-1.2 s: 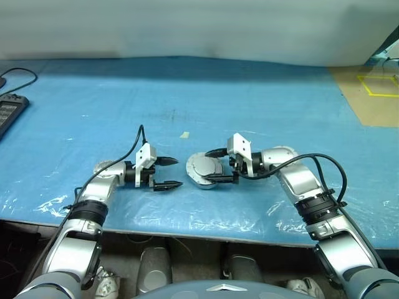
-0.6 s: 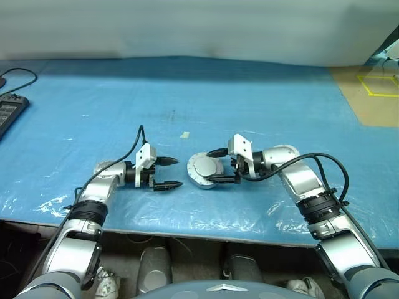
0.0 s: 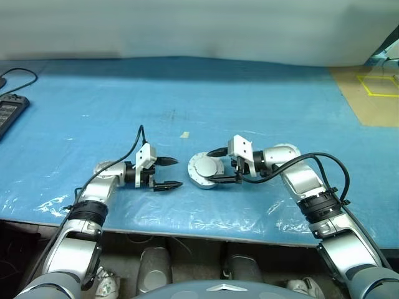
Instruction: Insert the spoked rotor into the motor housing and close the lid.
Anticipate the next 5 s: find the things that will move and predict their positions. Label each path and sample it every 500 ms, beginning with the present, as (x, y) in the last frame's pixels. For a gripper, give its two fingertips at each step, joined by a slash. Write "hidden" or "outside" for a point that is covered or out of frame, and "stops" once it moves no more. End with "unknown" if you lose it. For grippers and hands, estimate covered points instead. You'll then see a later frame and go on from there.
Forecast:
round silver lid: (206, 168) (206, 168) (205, 168) (205, 168) (205, 168) (206, 167) (207, 167) (207, 166) (207, 166) (206, 166) (208, 155)
cylindrical metal motor housing: (205, 172) (205, 172) (205, 172) (205, 172) (205, 172) (206, 172) (207, 171) (207, 171) (207, 170) (206, 170) (208, 158)
left gripper: (179, 162)/(183, 184) (179, 162)/(183, 184) (179, 162)/(184, 181) (185, 158)/(187, 167) (190, 163)/(191, 165) (193, 165)/(194, 167) (193, 166)/(195, 168) (194, 166)/(196, 168) (194, 166)/(196, 168) (193, 166)/(194, 168) (183, 143)/(182, 145)
right gripper: (206, 154)/(204, 178) (206, 154)/(204, 178) (205, 154)/(204, 178) (205, 154)/(204, 178) (205, 154)/(204, 178) (208, 152)/(205, 177) (219, 147)/(212, 167) (221, 157)/(216, 164) (219, 165)/(216, 163) (219, 167)/(216, 162) (220, 157)/(220, 151)

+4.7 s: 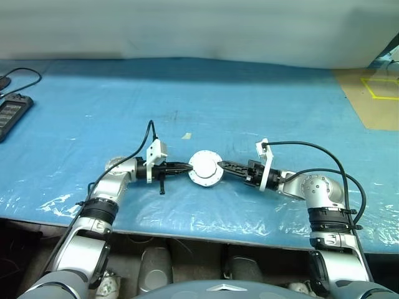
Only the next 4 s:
round silver lid: (206, 167) (209, 146) (221, 101) (201, 109) (187, 119) (156, 115) (130, 114) (118, 117) (118, 117)
cylindrical metal motor housing: (206, 169) (209, 150) (221, 106) (201, 112) (187, 121) (156, 118) (130, 116) (119, 121) (119, 121)
left gripper: (192, 166)/(193, 168) (176, 127)/(175, 130) (188, 113)/(186, 119) (194, 109)/(191, 124) (193, 110)/(190, 126) (159, 105)/(159, 120) (130, 103)/(132, 118) (77, 100)/(80, 115) (181, 110)/(198, 123)
right gripper: (219, 168)/(217, 163) (221, 150)/(222, 143) (234, 112)/(236, 102) (216, 117)/(216, 107) (203, 122)/(202, 115) (220, 113)/(219, 106) (225, 111)/(224, 105) (233, 117)/(232, 111) (271, 117)/(254, 121)

